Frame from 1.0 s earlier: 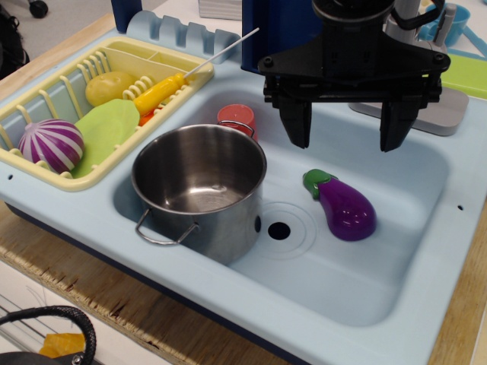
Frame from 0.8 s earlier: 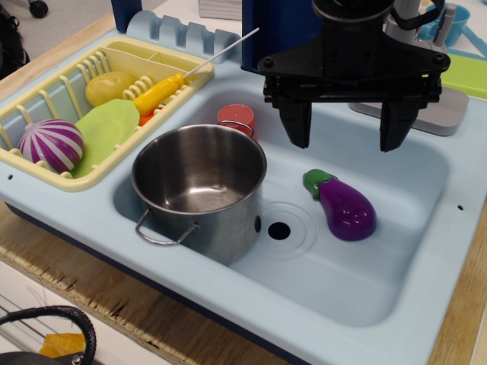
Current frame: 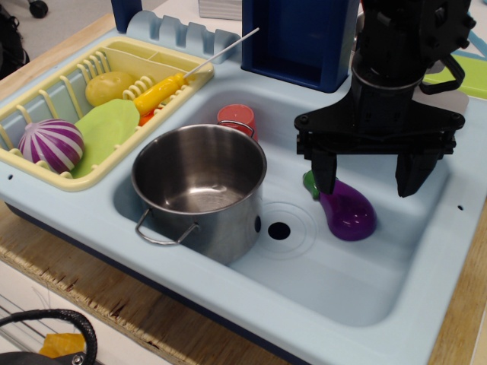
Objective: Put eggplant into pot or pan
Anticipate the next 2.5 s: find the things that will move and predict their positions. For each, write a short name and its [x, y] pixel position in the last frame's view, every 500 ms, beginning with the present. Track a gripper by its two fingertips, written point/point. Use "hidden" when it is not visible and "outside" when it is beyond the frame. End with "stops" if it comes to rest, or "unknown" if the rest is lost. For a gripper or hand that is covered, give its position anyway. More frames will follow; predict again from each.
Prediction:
purple toy eggplant: [342, 205] [342, 205] [339, 206] [351, 188] [337, 162] [284, 125]
black robot gripper: [326, 193]/[405, 196] [316, 219]/[391, 218] [312, 221]/[374, 218] [323, 200]/[386, 199] [307, 173]/[373, 173] [252, 139]/[321, 137]

